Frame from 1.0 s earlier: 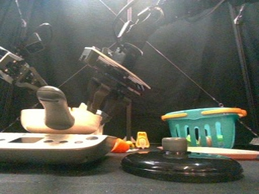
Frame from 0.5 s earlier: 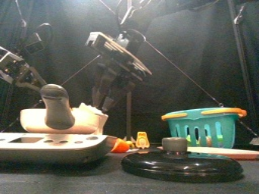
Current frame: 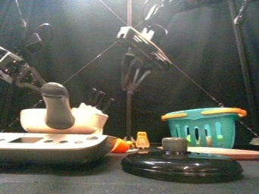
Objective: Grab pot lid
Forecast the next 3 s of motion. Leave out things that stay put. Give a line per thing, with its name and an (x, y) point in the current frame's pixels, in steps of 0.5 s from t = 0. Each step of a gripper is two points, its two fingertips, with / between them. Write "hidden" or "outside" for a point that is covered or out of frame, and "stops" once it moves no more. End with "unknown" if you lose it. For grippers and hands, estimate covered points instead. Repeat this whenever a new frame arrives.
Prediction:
right gripper: (123, 90)/(130, 93) (146, 95)/(142, 91) (161, 107)/(158, 103) (166, 124)/(164, 120) (169, 135)/(166, 131) (172, 142)/(167, 139) (175, 148)/(167, 146)

